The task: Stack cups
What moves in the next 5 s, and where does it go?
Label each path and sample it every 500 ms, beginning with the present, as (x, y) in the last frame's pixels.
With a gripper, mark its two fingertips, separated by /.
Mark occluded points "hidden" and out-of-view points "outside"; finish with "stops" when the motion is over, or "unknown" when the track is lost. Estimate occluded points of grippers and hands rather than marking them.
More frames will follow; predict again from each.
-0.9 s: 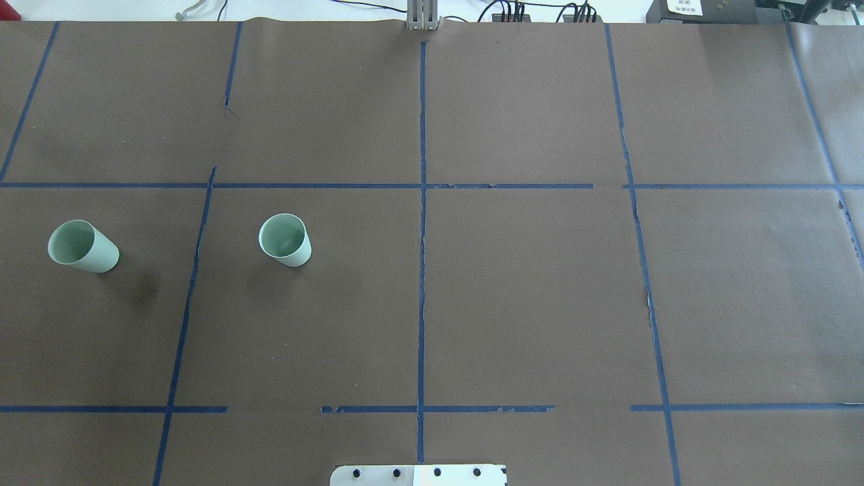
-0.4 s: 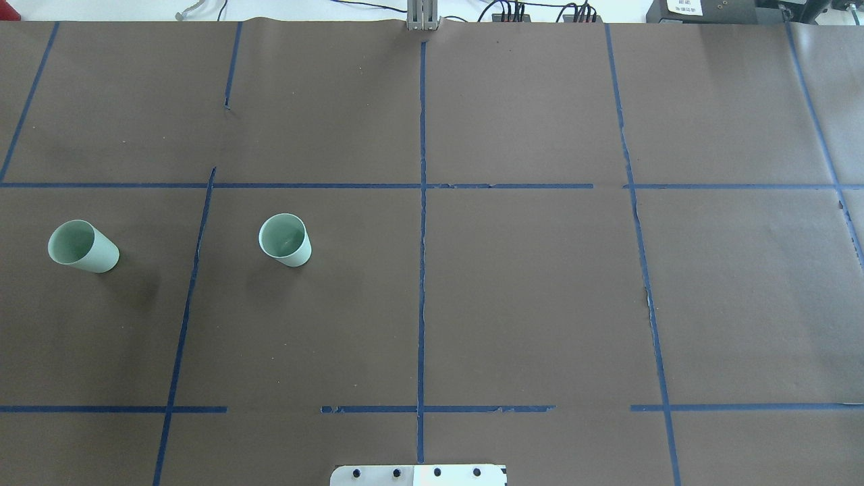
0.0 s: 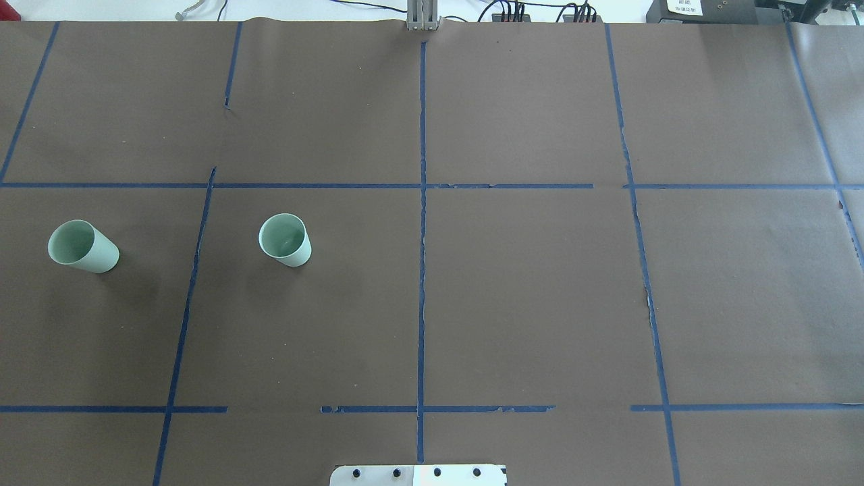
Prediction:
light green cup: (84, 247) (84, 247) (84, 247) (84, 247) (84, 247) (83, 245) (77, 231) (64, 182) (86, 152) (210, 183) (250, 206)
robot's left gripper: outside outside outside/(32, 213) (9, 240)/(58, 238) (36, 246)/(80, 245) (62, 251)/(74, 251) (58, 236)/(59, 236) (28, 203)/(30, 202) (75, 153)/(77, 153) (196, 195)/(198, 195) (242, 219)/(243, 218)

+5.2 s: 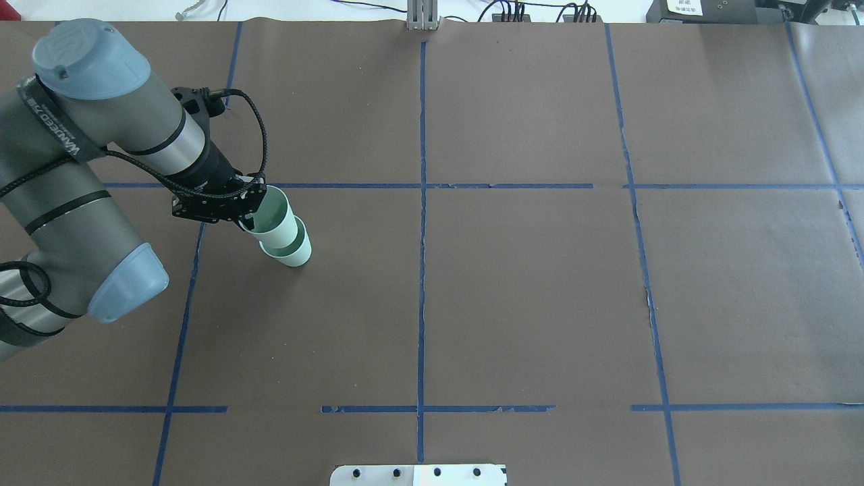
light green cup: (269, 217) (270, 222) (274, 225) (282, 236) stops
robot's left gripper: (248, 226)/(249, 225) (250, 230)/(252, 230) (251, 230)/(254, 229) (224, 221)/(271, 211) (140, 150)/(196, 151) outside/(29, 104) outside outside outside outside outside

